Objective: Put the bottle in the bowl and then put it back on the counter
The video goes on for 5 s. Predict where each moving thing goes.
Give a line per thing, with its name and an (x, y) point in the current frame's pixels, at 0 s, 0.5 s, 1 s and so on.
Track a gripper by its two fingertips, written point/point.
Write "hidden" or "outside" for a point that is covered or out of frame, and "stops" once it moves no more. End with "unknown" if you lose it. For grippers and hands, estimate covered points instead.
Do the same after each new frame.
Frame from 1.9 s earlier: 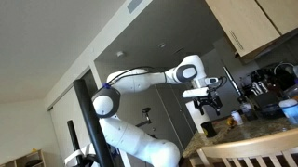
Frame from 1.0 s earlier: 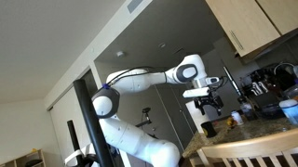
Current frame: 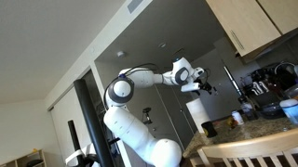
gripper: (211, 94)/(201, 95) (221, 102)/(211, 104) (221, 100)/(211, 101) (227, 105)/(216, 105) (227, 105)/(217, 105) (230, 113)/(220, 113) (233, 108)/(224, 109) (234, 109)/(225, 109) (234, 116)/(224, 115) (237, 114)/(228, 114) (238, 113)/(228, 113)

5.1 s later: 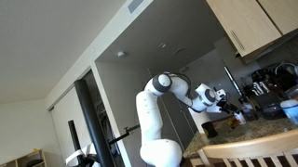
small white bottle with orange label: (240, 117) (240, 117) (240, 117) (240, 117) (240, 117) (240, 117) (242, 112) (244, 104) (246, 99) (247, 94) (246, 91)
gripper: (238, 113)/(229, 113) (239, 112)/(229, 112) (240, 110)/(231, 110) (238, 112)/(229, 112) (239, 110)/(231, 110) (239, 110)/(235, 110) (239, 110)/(235, 110) (243, 97)/(239, 98) (238, 86)/(234, 87) (245, 87)/(241, 87) (246, 83)/(242, 82)

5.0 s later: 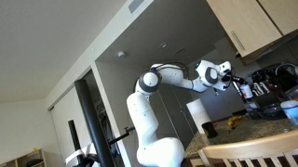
small white bottle with orange label: (246, 91) (258, 88) (267, 97) (274, 105) (275, 105) (274, 106) stops
gripper: (246, 83)/(242, 82) (258, 75)/(253, 75) (267, 90)/(262, 90) (278, 98)/(273, 97) (279, 98)/(274, 98) (280, 97)/(271, 96) (278, 92)/(264, 92) (251, 84)/(239, 84) (244, 85)/(233, 85) (247, 86)/(236, 85) (247, 89)/(237, 85)

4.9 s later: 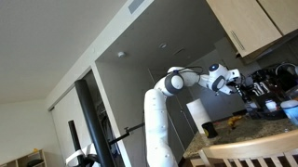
white VR controller: hidden hidden hidden hidden hidden hidden (5, 132) (11, 137) (17, 147) (10, 162) hidden
gripper: (243, 89)/(233, 86) (260, 89)/(250, 84) (260, 91)/(250, 87) (261, 93)/(252, 89) (265, 99)/(255, 95) (268, 100)/(259, 96) (261, 102)/(253, 97) (253, 101)/(245, 95) (265, 100)/(258, 96) (267, 103)/(261, 98) (274, 108)/(268, 102)

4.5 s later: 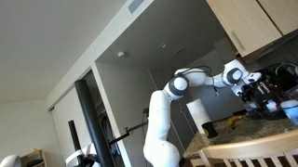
small white bottle with orange label: (272, 107) (273, 107) (273, 107) (274, 107) (274, 106) (272, 97) (256, 91) (234, 88) (220, 90) (228, 102) (237, 115)
gripper: (267, 104)/(261, 99) (274, 108)/(268, 102) (276, 106)/(269, 101) (277, 106)/(271, 101) (275, 106)/(271, 102) (274, 95)/(269, 92) (256, 80)/(251, 79) (232, 77)/(228, 76) (216, 86)/(212, 84) (225, 102)/(221, 100) (237, 113)/(231, 112)

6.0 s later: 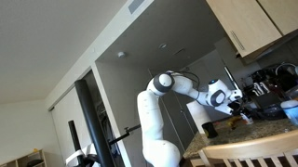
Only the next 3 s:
gripper: (249, 117)/(239, 114) (246, 118)/(234, 114) (227, 105)/(216, 103) (219, 92)/(208, 92) (205, 95)/(198, 95) stops

